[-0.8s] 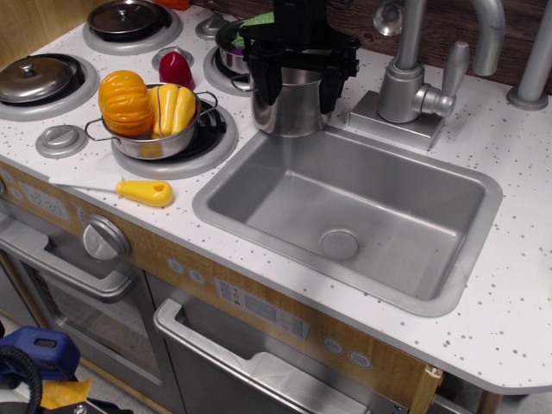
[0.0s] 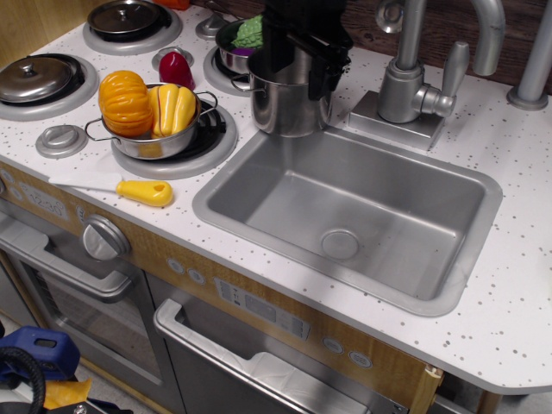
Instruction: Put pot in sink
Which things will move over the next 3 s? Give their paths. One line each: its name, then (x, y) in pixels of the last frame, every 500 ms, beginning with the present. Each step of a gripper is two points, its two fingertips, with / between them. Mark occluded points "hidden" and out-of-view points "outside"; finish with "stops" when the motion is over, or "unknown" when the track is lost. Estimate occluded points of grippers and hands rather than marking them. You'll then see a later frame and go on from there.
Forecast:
tall steel pot: (292, 90) (292, 90) (292, 90) (277, 93) (289, 121) (303, 162) (317, 204)
black robot gripper: (275, 72)/(315, 100) (277, 79)/(309, 112) (279, 87)/(303, 124) (287, 116)/(297, 130) (320, 147)/(329, 151) (327, 166)/(340, 171) (334, 185)/(352, 191)

